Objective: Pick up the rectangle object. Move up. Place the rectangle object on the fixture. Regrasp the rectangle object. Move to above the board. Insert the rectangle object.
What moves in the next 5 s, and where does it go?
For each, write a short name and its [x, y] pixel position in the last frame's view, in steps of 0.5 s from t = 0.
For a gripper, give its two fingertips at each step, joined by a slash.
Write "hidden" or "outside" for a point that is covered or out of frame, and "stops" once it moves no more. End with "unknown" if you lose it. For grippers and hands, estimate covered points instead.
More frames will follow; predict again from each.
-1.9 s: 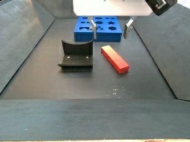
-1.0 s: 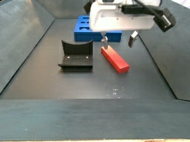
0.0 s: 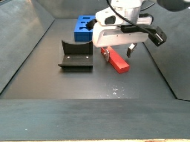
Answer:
red rectangular block: [115, 59] [119, 59] [120, 60] [120, 57] [121, 55] [122, 49] [123, 42] [125, 33] [125, 22] [125, 12] [115, 7]
gripper: [108, 60]/[127, 57] [112, 60]/[123, 59] [114, 61]/[122, 59] [113, 60]/[121, 59] [114, 58]/[122, 56] [116, 50]/[124, 49] [116, 44]/[125, 43] [117, 34]/[127, 33] [119, 24]/[129, 23] [117, 14]/[128, 14] [106, 10]/[118, 11]

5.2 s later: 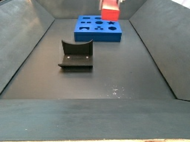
red rectangular block: [110, 6] [99, 4] [94, 9] [88, 13] [84, 13] [79, 15] [79, 26] [80, 40] [78, 45] stops
gripper: [101, 9]/[114, 11] [92, 8]/[104, 9] [86, 13]/[98, 14] [81, 13]/[93, 14] [78, 12]/[89, 13] [72, 12]/[83, 13] [73, 25]/[84, 24] [74, 41]/[84, 40] [72, 45]/[82, 45] [65, 39]/[87, 38] [62, 24]/[86, 23]

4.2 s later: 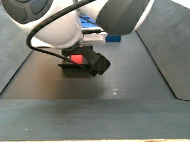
gripper: [67, 46]/[87, 45] [64, 33]/[86, 32] [61, 20]/[86, 18] outside outside outside outside outside outside [63, 7]/[88, 5] [66, 26]/[88, 24]

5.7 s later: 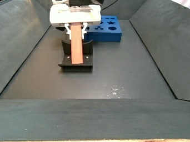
red rectangular block: [77, 44] [77, 37] [78, 25] [78, 12] [78, 1] hidden hidden hidden hidden hidden hidden
gripper: [71, 41]/[84, 40] [73, 33]/[83, 32] [72, 17]/[83, 16] outside outside outside outside stops

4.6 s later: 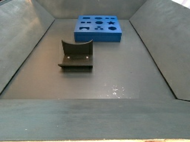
red rectangular block: hidden hidden hidden hidden hidden hidden hidden [97, 0] [96, 0] [94, 1] [92, 1]

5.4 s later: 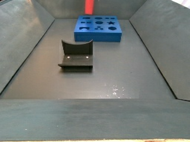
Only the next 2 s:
red rectangular block: [90, 1] [88, 2] [87, 4] [88, 4] [86, 7]

